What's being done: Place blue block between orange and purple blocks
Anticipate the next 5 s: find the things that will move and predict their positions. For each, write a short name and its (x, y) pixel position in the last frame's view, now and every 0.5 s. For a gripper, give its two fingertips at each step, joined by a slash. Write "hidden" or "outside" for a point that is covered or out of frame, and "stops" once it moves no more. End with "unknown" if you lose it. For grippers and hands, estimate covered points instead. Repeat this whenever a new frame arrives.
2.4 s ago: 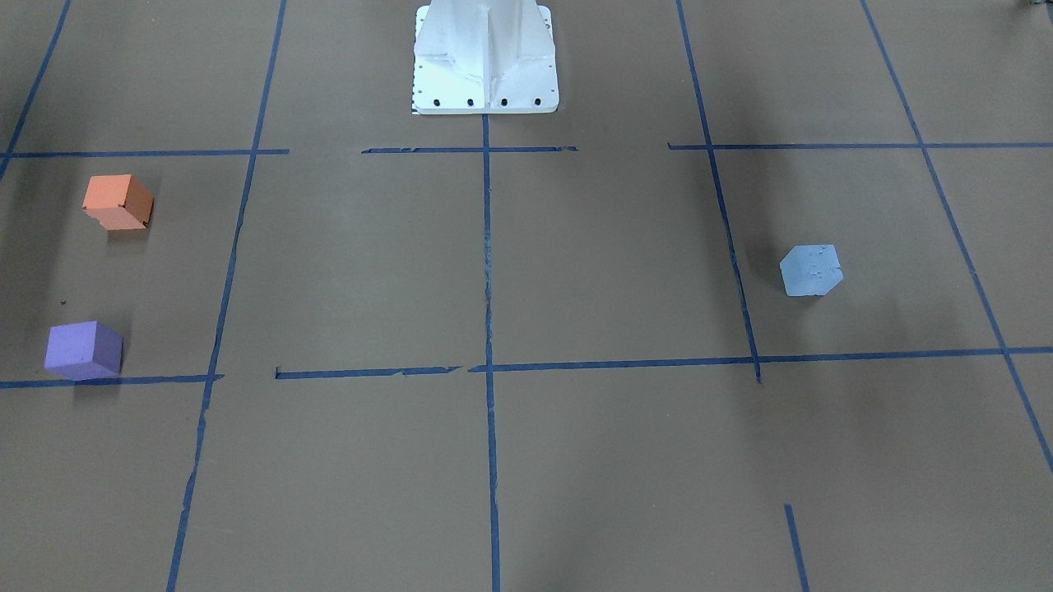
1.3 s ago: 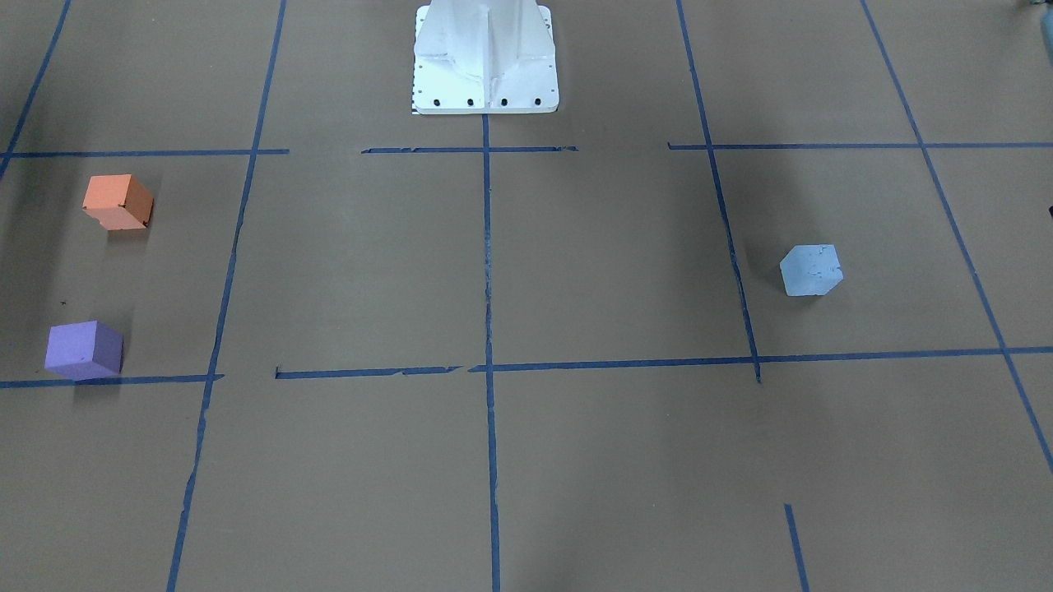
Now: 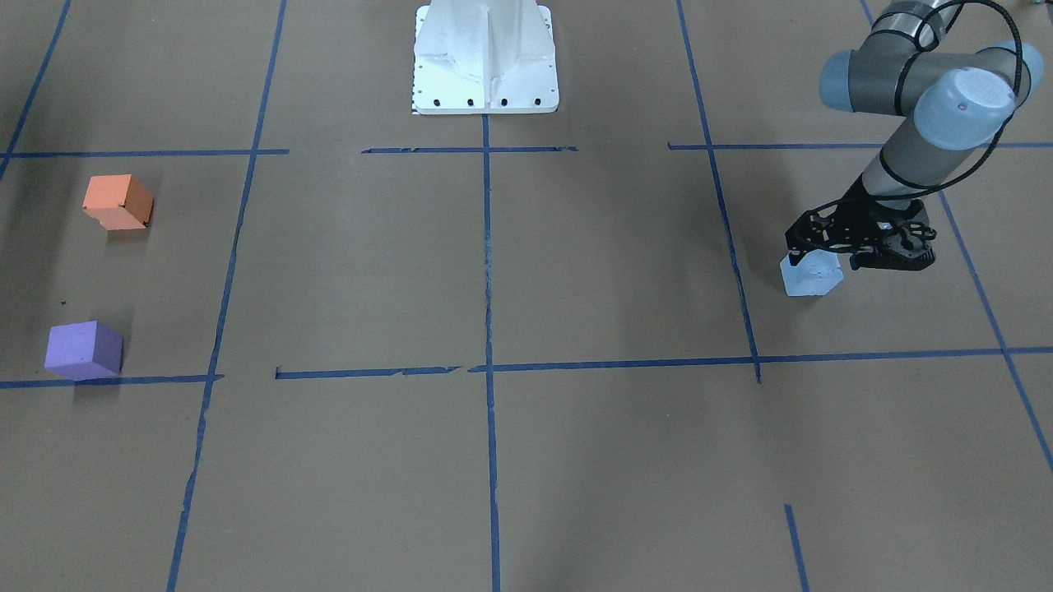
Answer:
light blue foam block: (811, 270) (806, 268) (801, 265) (795, 263) (694, 253) (582, 242) (519, 257) (496, 268) stops
robot's left gripper: (850, 267)/(794, 263) (844, 270)/(789, 267) (835, 275)/(784, 272) (814, 267)/(780, 264) (724, 242)/(688, 241) (600, 242)/(564, 240) (529, 263)/(495, 262) (514, 270)/(480, 269) (524, 266)/(468, 265) (610, 260)/(544, 257) (816, 281)/(744, 271)

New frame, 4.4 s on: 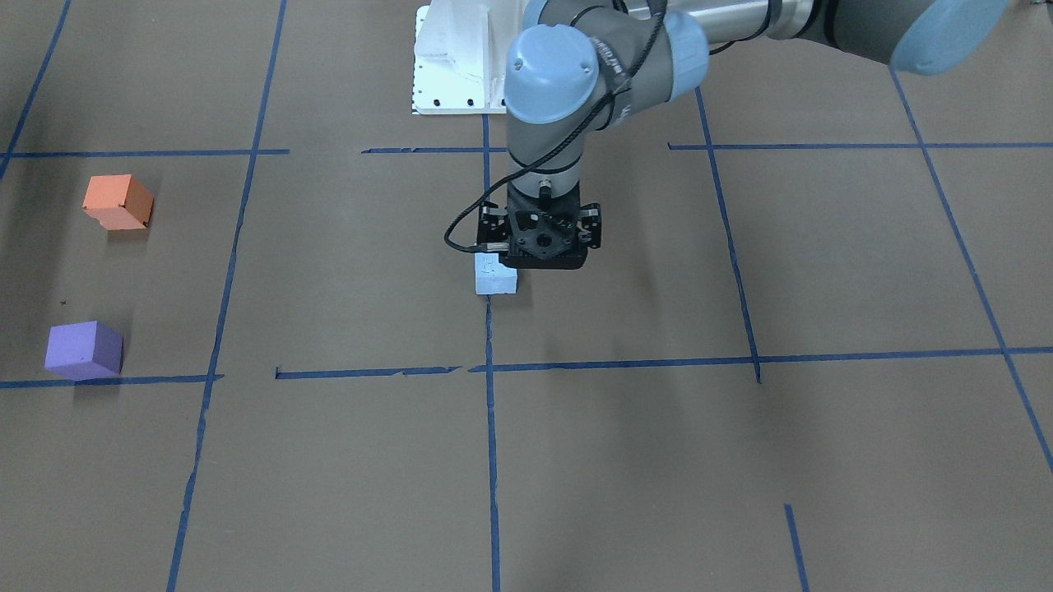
light blue foam block: (495, 268) (495, 268) (495, 268) (495, 268) (495, 268) (495, 268) (495, 268) (495, 268) (482, 267) (464, 267) (369, 267)
robot's left gripper: (568, 260)/(504, 258) (758, 275)/(688, 266) (972, 283)/(893, 272) outside/(1036, 234) outside/(1043, 219) stops
robot's right gripper: outside outside (64, 266)/outside (309, 255)/(242, 268) (460, 230)/(395, 235) (516, 247)/(454, 247) (523, 268)/(464, 268) (525, 271)/(468, 271) (520, 273)/(479, 273) (500, 274)/(464, 274) (383, 261)/(343, 263)

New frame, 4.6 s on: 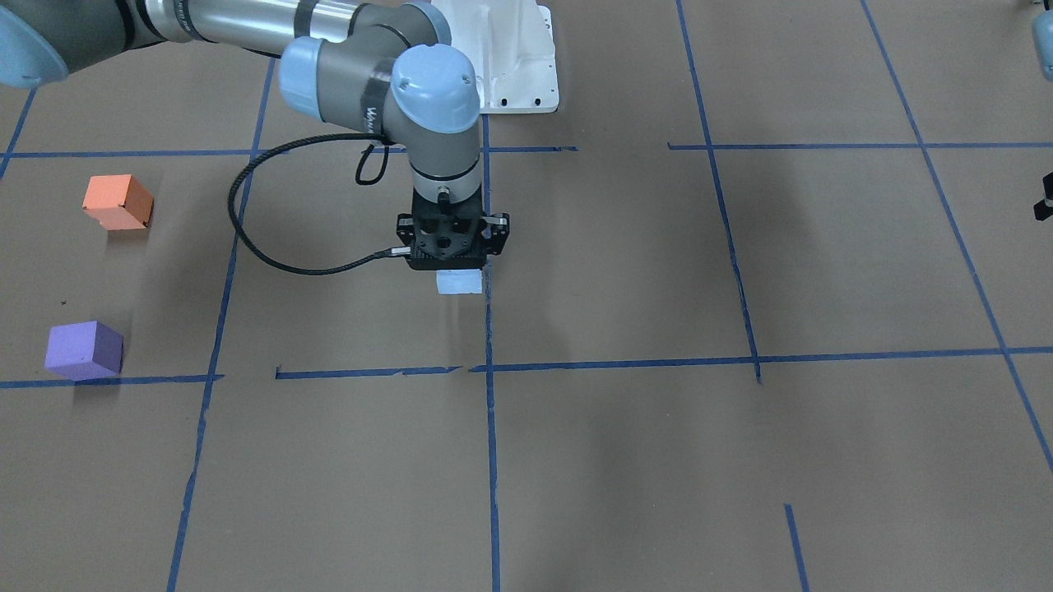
light blue foam block: (459, 266) (335, 267) (212, 268) (108, 267) (91, 260) (95, 264) (100, 268) stops
robot's left gripper: outside/(1041, 216) outside/(1041, 216) outside/(1041, 216) outside/(1040, 216) outside/(1040, 216) outside/(1040, 216) outside/(1040, 216) outside/(1039, 217) outside/(1039, 215) outside/(1040, 211) outside
robot's right gripper: (479, 270)/(441, 270) (341, 262)/(300, 265) (195, 270)/(151, 275) (128, 261)/(85, 266) (113, 257)/(71, 260) (112, 266)/(74, 269) (120, 271)/(83, 273) (131, 267)/(81, 270) (78, 263)/(10, 270) outside outside

